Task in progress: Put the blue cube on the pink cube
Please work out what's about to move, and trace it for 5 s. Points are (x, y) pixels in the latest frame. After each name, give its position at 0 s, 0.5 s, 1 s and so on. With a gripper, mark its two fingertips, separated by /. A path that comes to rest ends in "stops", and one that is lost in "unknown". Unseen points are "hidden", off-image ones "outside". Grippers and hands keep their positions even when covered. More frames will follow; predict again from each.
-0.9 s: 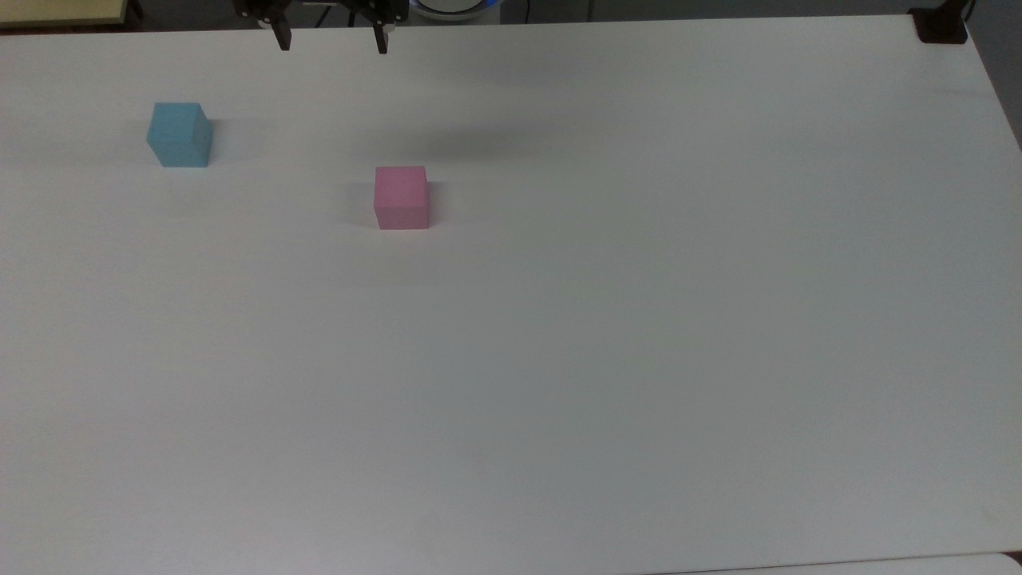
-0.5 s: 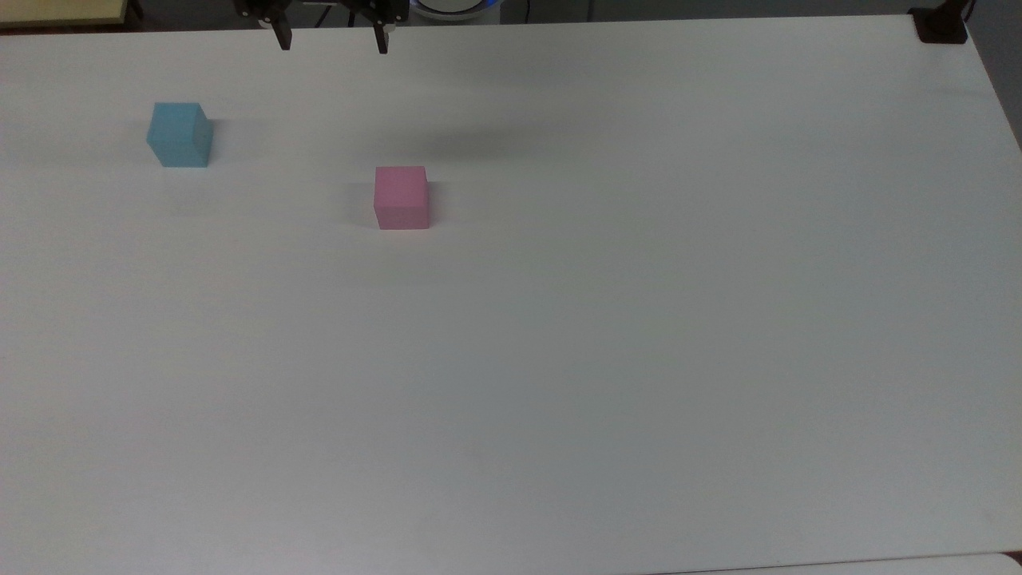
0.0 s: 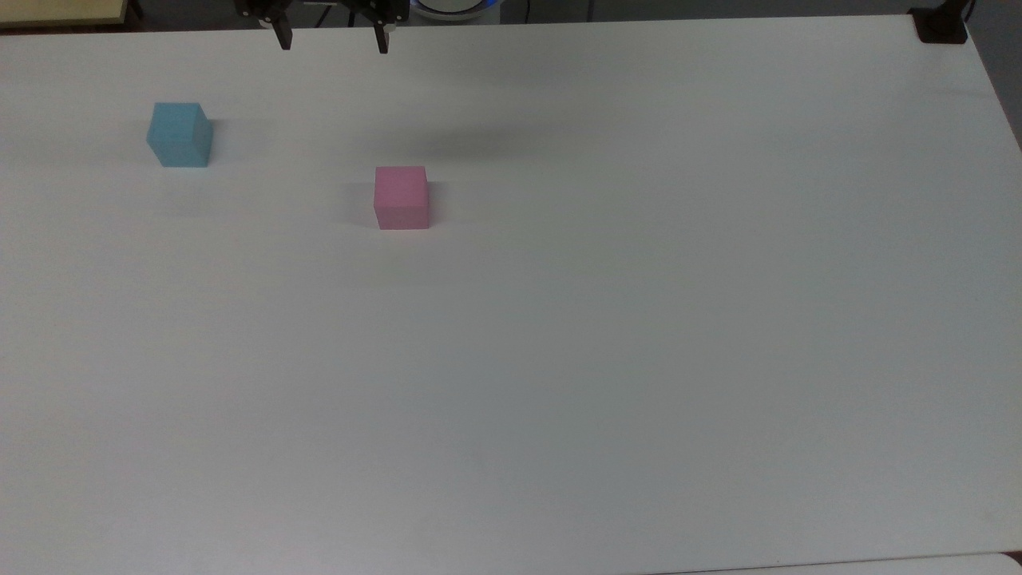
blue cube: (180, 134) (180, 134) (180, 134) (180, 134) (180, 134) (180, 134) (180, 134) (181, 134) (188, 135) (240, 121) (327, 136)
black robot gripper: (286, 48)/(383, 53) (286, 48)/(383, 53) (262, 28)/(362, 35) (203, 10)/(300, 14) (130, 22)/(216, 26) (126, 79)/(205, 85) (130, 109)/(206, 116) (141, 125)/(214, 132) (156, 132)/(214, 141) (206, 115)/(269, 125) (294, 131)/(358, 140)

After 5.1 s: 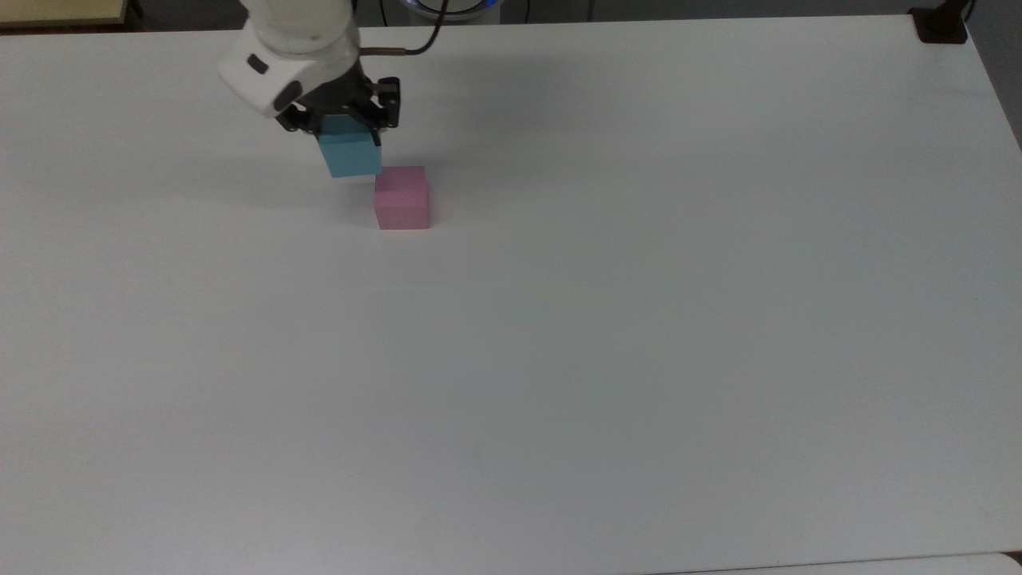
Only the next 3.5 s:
blue cube: (348, 141) (378, 158) (380, 169) (388, 173) stops
black robot gripper: (315, 136)/(378, 145) (347, 152)/(407, 163) (350, 166)/(409, 177) (348, 170)/(421, 177) (341, 161)/(420, 171) (309, 86)/(397, 105) (268, 0)/(364, 21) outside

